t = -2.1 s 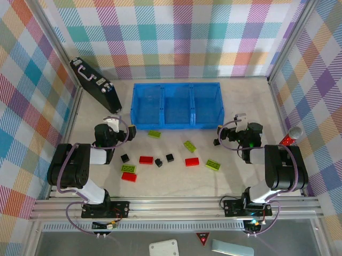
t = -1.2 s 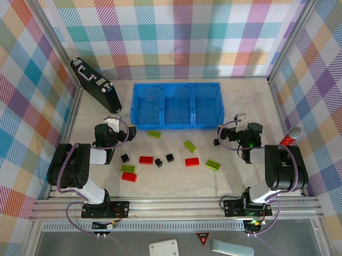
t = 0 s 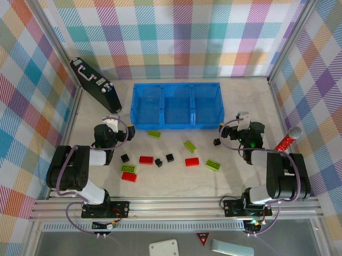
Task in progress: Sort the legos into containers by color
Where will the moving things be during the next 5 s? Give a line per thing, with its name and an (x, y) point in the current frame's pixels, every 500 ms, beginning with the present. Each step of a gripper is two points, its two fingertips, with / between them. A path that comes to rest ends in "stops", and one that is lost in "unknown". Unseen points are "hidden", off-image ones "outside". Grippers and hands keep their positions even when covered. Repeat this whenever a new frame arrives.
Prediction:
red lego brick: (192, 162) (192, 162) (192, 162) (192, 162) (192, 162) (192, 162) (192, 162) (192, 162) (192, 162) (195, 156) (202, 140)
robot's left gripper: (111, 123)/(128, 122) (105, 121)/(123, 118) (98, 120)/(116, 114) (94, 125)/(113, 118) (99, 130)/(119, 127) (99, 130)/(119, 127) (94, 128)/(114, 124) (92, 126)/(112, 123) stops
robot's right gripper: (224, 123)/(241, 120) (224, 124)/(241, 121) (220, 130)/(234, 128) (211, 137)/(223, 136) (202, 148)/(215, 148) (190, 154)/(204, 153) (185, 161)/(201, 158) (186, 162)/(200, 161) (187, 162)/(199, 160) (188, 160)/(200, 158) (192, 147)/(204, 145)

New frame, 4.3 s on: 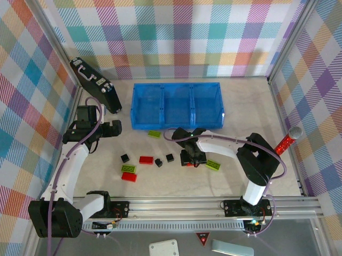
red lego brick: (192, 162) (199, 146) (206, 131) (207, 119) (206, 113) (206, 119) (205, 120) (205, 121) (205, 121) (205, 121) hidden
robot's left gripper: (91, 126)/(112, 123) (91, 126)/(112, 123) (90, 126)/(111, 123) (89, 127)/(110, 124) (88, 127)/(109, 124) (88, 127)/(109, 124) (88, 127)/(109, 124) (88, 127)/(109, 124) (88, 127)/(109, 124) (92, 130)/(112, 126) (106, 136)/(124, 133)
robot's right gripper: (187, 162)/(200, 160) (188, 154)/(200, 152) (200, 133)/(212, 132) (204, 115)/(216, 114) (203, 112)/(214, 112) (203, 120)/(214, 120) (202, 122)/(214, 121) (202, 120)/(215, 120) (204, 113)/(216, 113) (206, 122)/(219, 122) (201, 140)/(213, 140)

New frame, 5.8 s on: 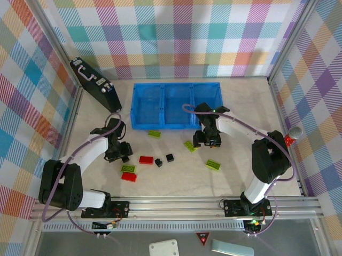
small black lego brick: (125, 158) (125, 159) (124, 157) (124, 145) (133, 127) (143, 117) (146, 118) (149, 121) stops
robot's left gripper: (114, 156)/(125, 151) (117, 156)/(125, 153) (118, 156)/(124, 154) (117, 143)/(122, 141) (127, 122)/(132, 121) (139, 113)/(143, 112) (143, 115)/(147, 115) (144, 119)/(149, 119) (144, 117)/(150, 117) (142, 110)/(148, 110) (134, 111)/(141, 111)
robot's right gripper: (199, 146)/(212, 145) (200, 146)/(213, 145) (202, 146)/(214, 145) (203, 146)/(216, 145) (207, 149)/(220, 148) (212, 151)/(225, 151) (215, 153)/(229, 153) (217, 154)/(231, 154) (218, 154)/(232, 155) (217, 153)/(231, 153) (212, 149)/(225, 149)

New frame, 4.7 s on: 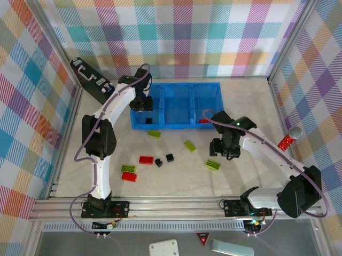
robot's left gripper: (140, 108)/(147, 108) (128, 116)/(135, 116) (108, 131)/(115, 130) (104, 140)/(112, 138) (104, 137)/(111, 136) stops
robot's right gripper: (216, 152)/(230, 153) (209, 148)/(222, 148) (194, 147)/(206, 145) (189, 146)/(200, 143) (188, 146)/(197, 142) (190, 150)/(198, 145) (191, 150)/(197, 146) (191, 150)/(196, 146) (193, 149)/(198, 145) (194, 150)/(199, 146) (192, 141)/(198, 138)

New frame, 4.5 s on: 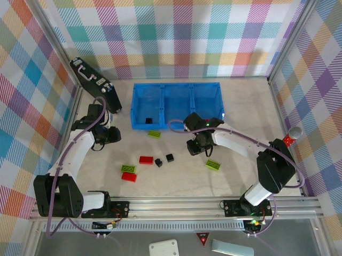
robot's right gripper: (194, 149)/(200, 146) (191, 137)/(197, 134) (181, 120)/(187, 119) (177, 113)/(183, 112) (175, 116)/(181, 115) (175, 117)/(181, 116) (175, 116)/(182, 115) (176, 115)/(182, 115) (175, 114)/(182, 115) (175, 105)/(183, 105) (179, 110)/(187, 110)

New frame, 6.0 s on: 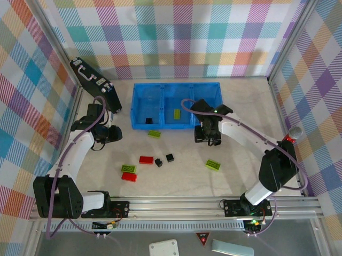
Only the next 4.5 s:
lime green lego brick: (213, 165) (213, 165) (213, 165) (213, 165) (213, 165) (213, 165) (213, 165) (213, 165) (211, 162) (208, 155)
robot's right gripper: (201, 138)/(210, 137) (210, 148)/(220, 148) (212, 155)/(224, 156) (210, 154)/(226, 160) (209, 156)/(226, 164) (208, 159)/(223, 167) (208, 161)/(221, 167) (209, 161)/(221, 165) (206, 159)/(218, 160) (199, 150)/(211, 148)

